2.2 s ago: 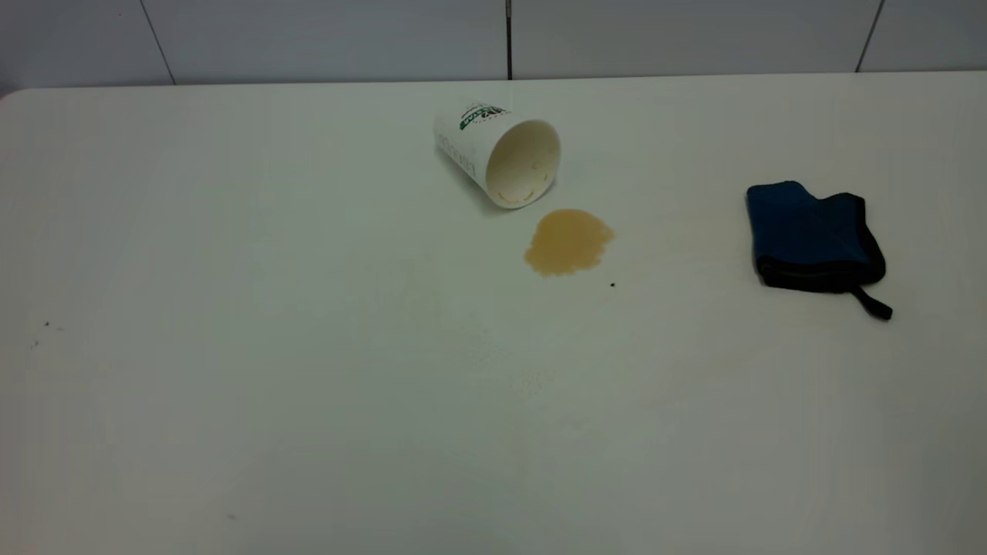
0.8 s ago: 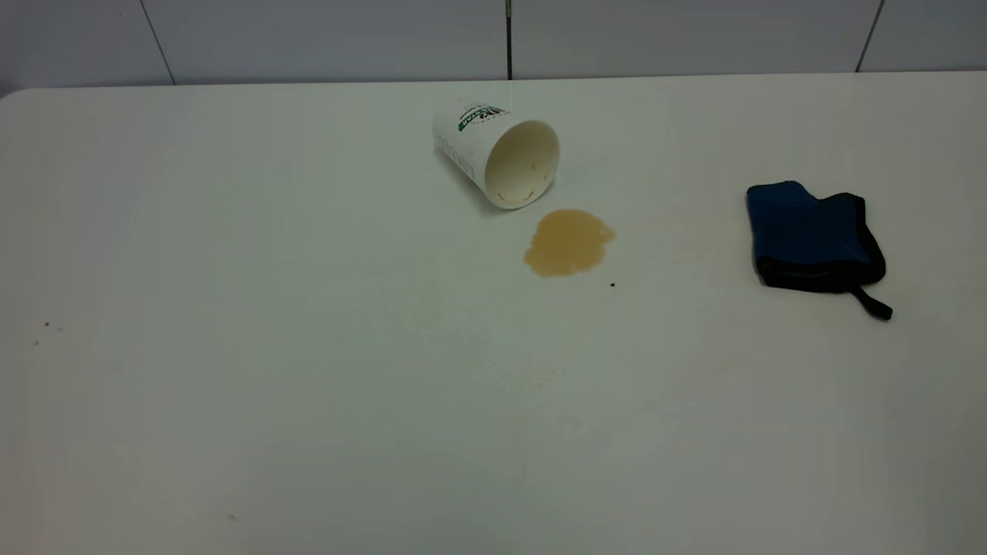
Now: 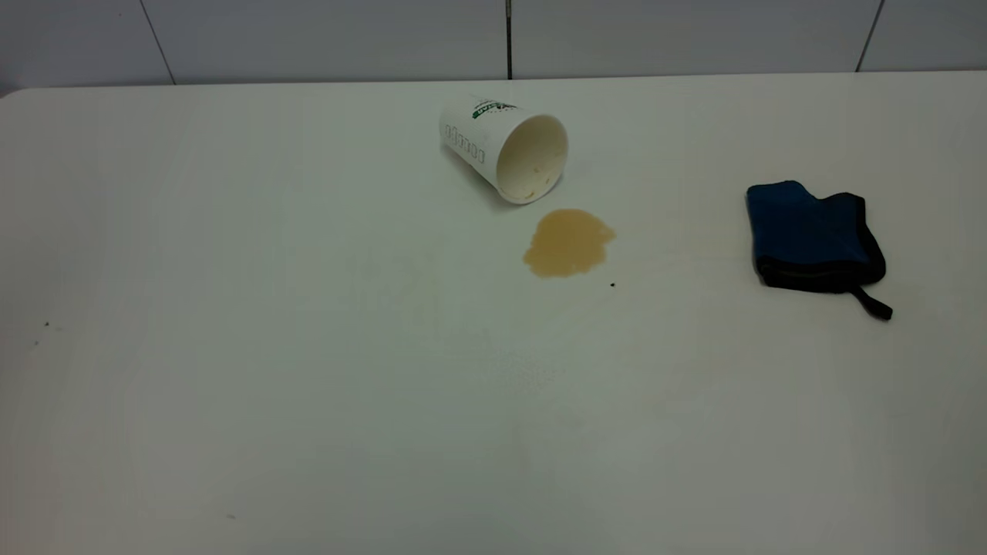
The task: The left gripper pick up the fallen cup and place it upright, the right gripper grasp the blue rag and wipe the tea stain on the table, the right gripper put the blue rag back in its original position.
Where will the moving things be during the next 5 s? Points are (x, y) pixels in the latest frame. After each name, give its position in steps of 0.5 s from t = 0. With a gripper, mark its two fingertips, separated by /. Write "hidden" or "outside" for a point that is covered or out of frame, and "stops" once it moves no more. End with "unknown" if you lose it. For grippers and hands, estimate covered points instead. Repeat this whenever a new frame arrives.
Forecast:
white paper cup: (504, 150) (500, 154) (503, 151) (501, 152) (500, 153) (500, 152) (498, 151) (470, 113) (441, 74) (396, 123) (376, 193)
robot's left gripper: outside (8, 26)/(84, 55) (326, 59)/(381, 105) (502, 84)/(547, 125) (504, 90)/(545, 132) (484, 105)/(524, 146) (478, 117)/(514, 154) (480, 105)/(481, 106) (403, 42)/(403, 43) (306, 104)/(307, 104) (331, 181)/(332, 181)

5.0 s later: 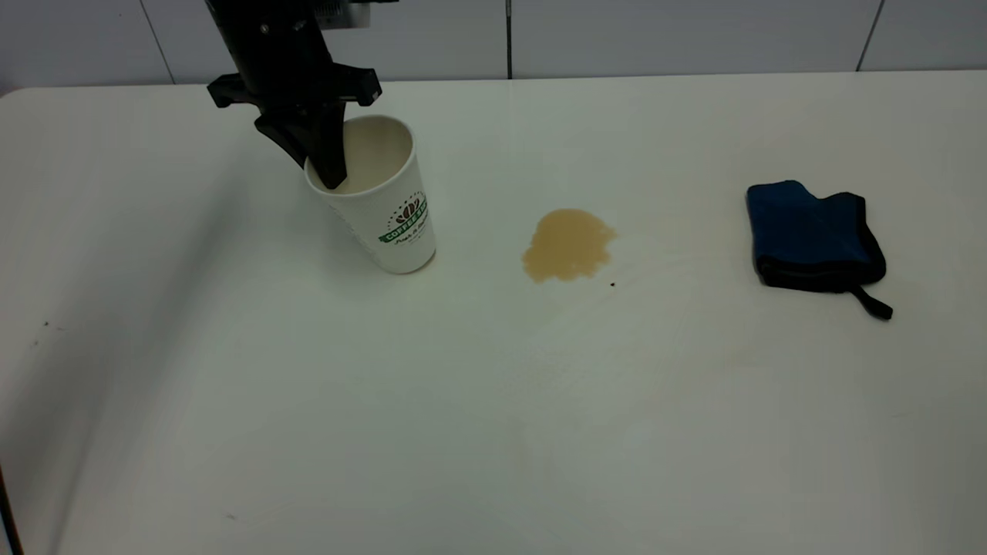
white paper cup: (376, 193) (386, 193) (398, 191) stops
robot's left gripper: (331, 181)/(332, 181) (354, 178)/(375, 177) (347, 75)/(380, 73) outside outside outside outside outside outside stops

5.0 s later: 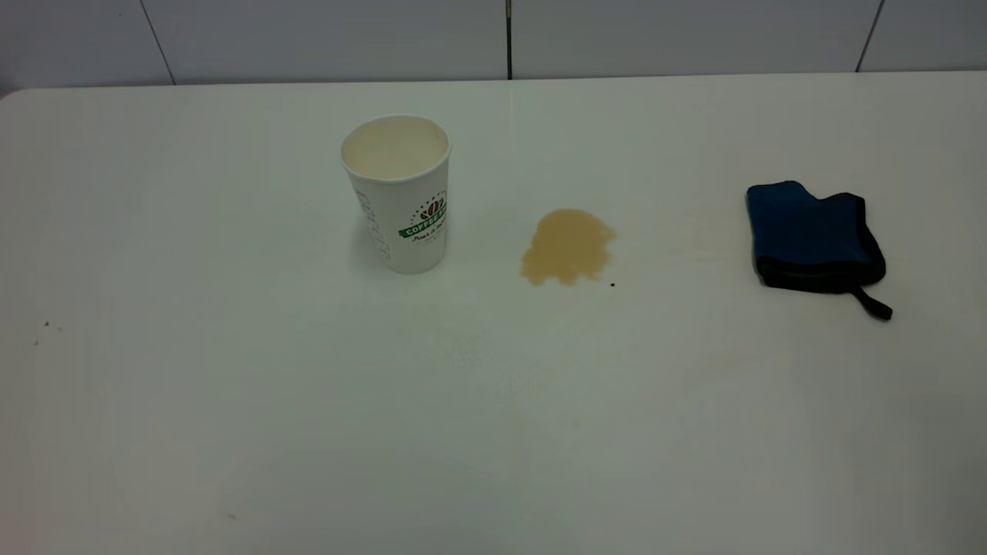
blue rag with black trim: (814, 240) (814, 240) (814, 240) (814, 240) (814, 240) (814, 241) (782, 241) (677, 229) (578, 257) (611, 274) (697, 242)
robot's right gripper: outside outside (816, 209)/(880, 203) (819, 190)/(879, 187) (802, 214)/(861, 219) (791, 214)/(850, 220) (791, 233)/(827, 233) (677, 209)/(683, 208) (550, 233)/(556, 231) (609, 296)/(615, 293) (646, 217)/(653, 215)

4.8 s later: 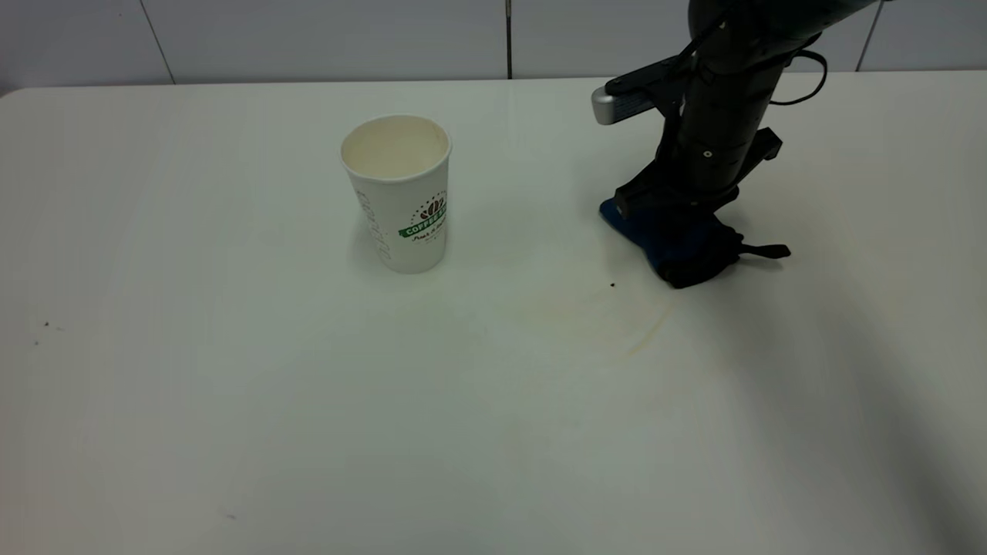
blue rag with black trim: (677, 237) (718, 247) (759, 257) (783, 274) (740, 317) (697, 360) (709, 376) (809, 293) (800, 270) stops
robot's right gripper: (674, 229)/(680, 226) (572, 260)/(579, 257) (625, 339)/(631, 336) (814, 248)/(821, 246) (740, 248)/(746, 246) (635, 317)/(642, 316) (705, 362)/(711, 360) (807, 278)/(819, 274) (814, 79)/(894, 58) outside outside

